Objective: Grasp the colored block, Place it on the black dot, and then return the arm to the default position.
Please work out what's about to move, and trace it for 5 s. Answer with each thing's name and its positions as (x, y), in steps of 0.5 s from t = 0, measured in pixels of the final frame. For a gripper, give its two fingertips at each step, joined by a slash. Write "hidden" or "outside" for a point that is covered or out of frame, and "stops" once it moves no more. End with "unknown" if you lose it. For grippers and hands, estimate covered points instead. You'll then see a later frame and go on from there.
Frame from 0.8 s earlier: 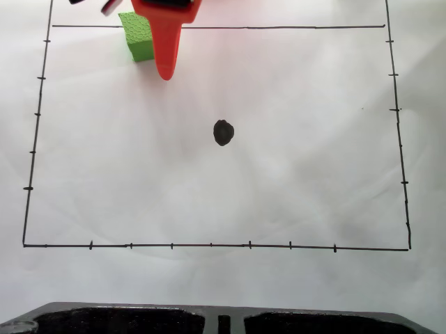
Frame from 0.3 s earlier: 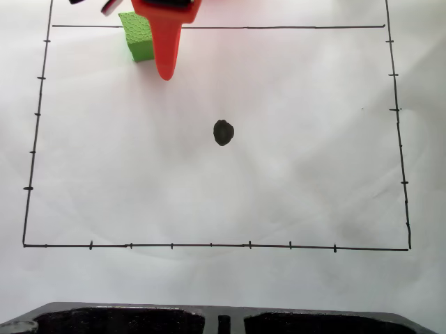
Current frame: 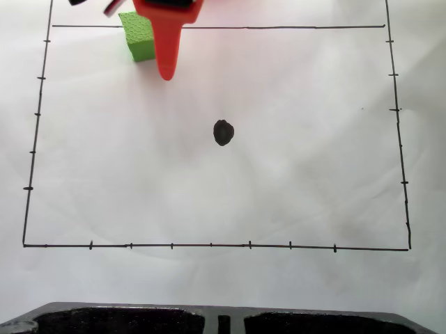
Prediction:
green block: (142, 35) (142, 35) (142, 35) (142, 35) (142, 35) (142, 35) (142, 35) (142, 36) (143, 48) (167, 78) (211, 115)
orange gripper: (167, 79)/(169, 72) (153, 56)/(156, 50) outside (125, 16)/(128, 0) (134, 31)/(130, 1) (147, 54)/(135, 10) (153, 65)/(140, 22) (146, 56)/(140, 26) (144, 68)/(142, 38) (165, 99)/(166, 67) (210, 136)/(211, 103)

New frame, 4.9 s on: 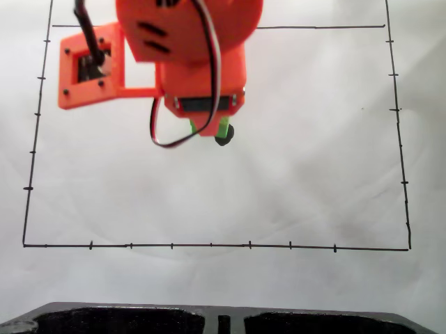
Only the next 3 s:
green block: (210, 115) (215, 117) (220, 119) stops
orange gripper: (208, 135)/(210, 102) (214, 141)/(214, 105) (220, 148)/(218, 107) (225, 156)/(220, 104) (229, 164)/(220, 97) (172, 49)/(176, 17) (174, 55)/(176, 48)

